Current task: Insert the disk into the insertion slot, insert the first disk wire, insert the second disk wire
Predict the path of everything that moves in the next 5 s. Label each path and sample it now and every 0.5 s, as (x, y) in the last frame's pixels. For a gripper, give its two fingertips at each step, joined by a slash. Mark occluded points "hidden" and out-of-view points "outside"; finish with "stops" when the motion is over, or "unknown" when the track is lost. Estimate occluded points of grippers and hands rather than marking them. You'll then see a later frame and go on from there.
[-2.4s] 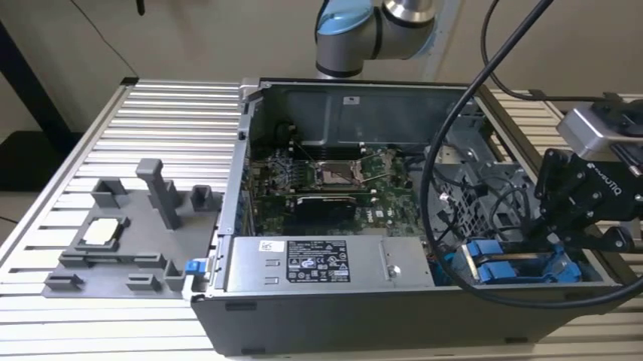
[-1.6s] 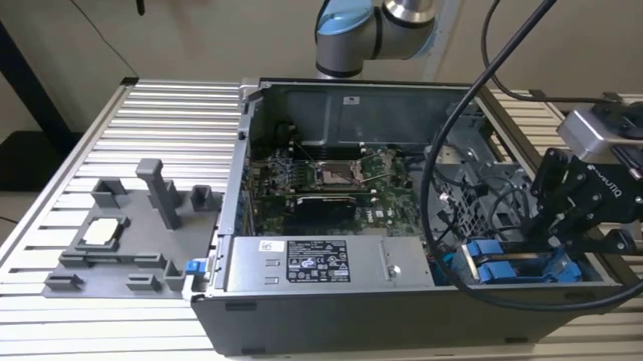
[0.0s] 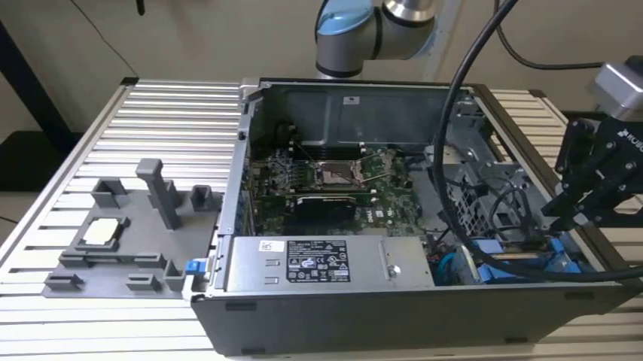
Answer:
gripper: (550, 212)/(559, 225) (547, 212)/(556, 225) (546, 211)/(554, 224) (545, 210)/(554, 223) (551, 204)/(559, 217) (553, 201)/(562, 213) (547, 191)/(555, 203) (539, 181)/(547, 193) (533, 176)/(541, 187) (520, 175)/(527, 186) (506, 173)/(512, 184)

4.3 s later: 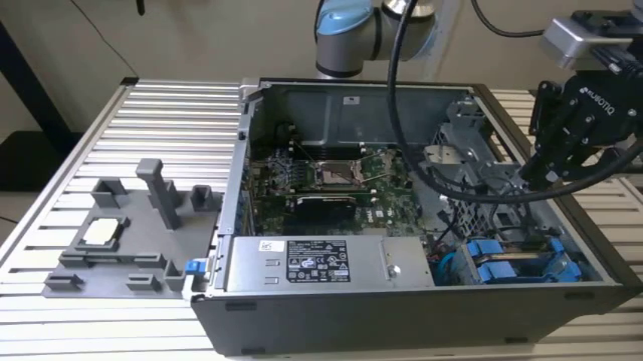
gripper: (526, 175)/(533, 186) (512, 174)/(519, 185) (496, 172)/(502, 183) (483, 171)/(489, 182) (481, 175)/(487, 185) (479, 174)/(486, 184) (476, 175)/(483, 185) (476, 177)/(482, 186) (475, 176)/(482, 185) (472, 178)/(479, 188) (471, 180)/(478, 190)

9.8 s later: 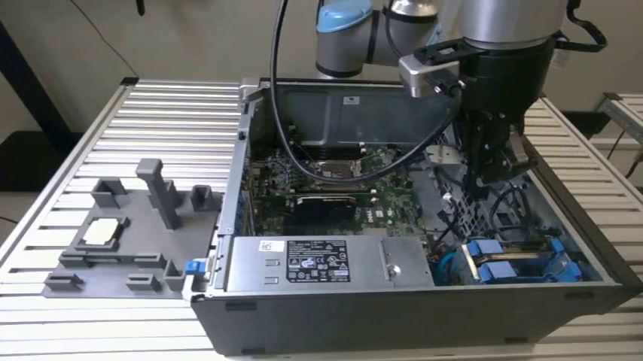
black disk cable: (454, 183) (457, 185) (460, 188) (463, 191) (466, 193) (469, 193) (472, 194) (474, 195) (476, 195) stops
gripper: (474, 191)/(477, 195) (479, 200)/(482, 204) (485, 211)/(488, 215) (488, 215)/(491, 219) (484, 208)/(487, 212) (487, 209)/(489, 214) (493, 214)/(496, 218) (500, 218)/(503, 223) (507, 222)/(510, 227) (513, 226)/(516, 230) (512, 224)/(515, 229)

